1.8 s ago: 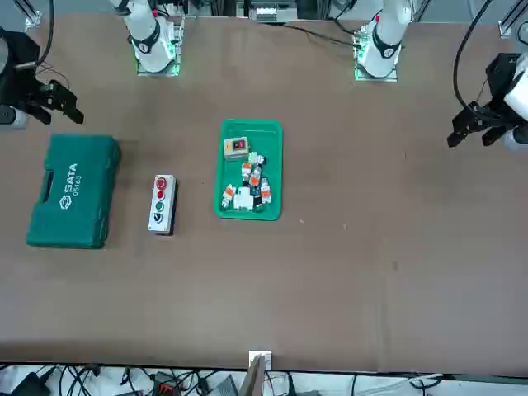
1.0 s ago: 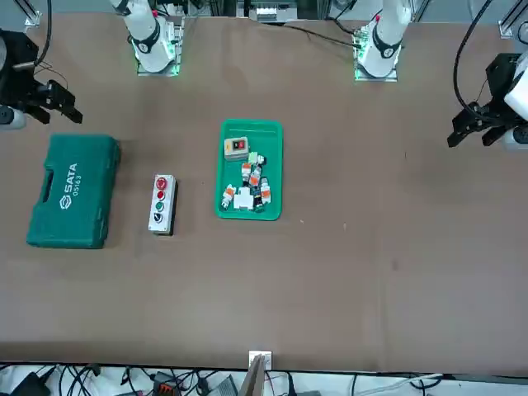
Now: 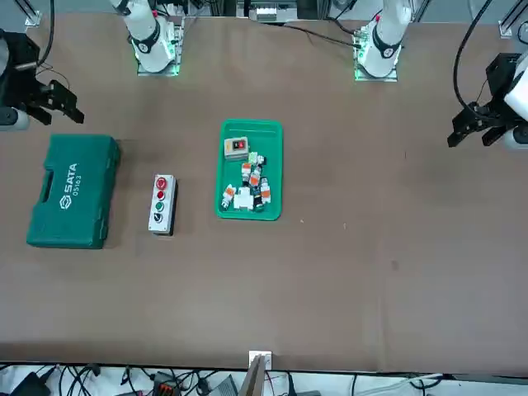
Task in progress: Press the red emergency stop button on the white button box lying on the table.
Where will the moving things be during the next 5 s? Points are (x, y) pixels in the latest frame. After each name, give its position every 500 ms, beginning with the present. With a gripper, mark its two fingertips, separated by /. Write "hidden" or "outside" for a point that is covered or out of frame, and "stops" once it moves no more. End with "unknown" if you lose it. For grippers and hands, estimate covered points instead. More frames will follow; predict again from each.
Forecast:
left gripper: (82, 122)/(49, 124) (85, 127)/(60, 128) (86, 130)/(71, 131) (88, 128)/(82, 129) (111, 144)/(106, 145) (139, 161)/(136, 162) (155, 172)/(152, 173) (160, 178)/(157, 179) (162, 181)/(159, 182) stops

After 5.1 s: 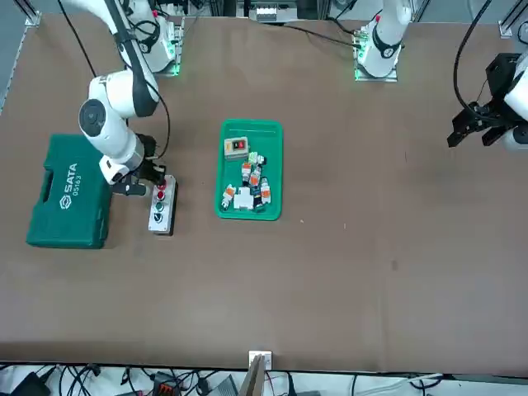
left gripper: (164, 183)/(161, 184) (165, 184)/(162, 185) (165, 185)/(162, 186) (165, 187)/(162, 188) (165, 186)/(162, 187) (162, 181)/(159, 182) (152, 169)/(148, 170) (136, 157)/(132, 159) (105, 153)/(101, 154) (80, 146)/(68, 146) (76, 139)/(42, 138)

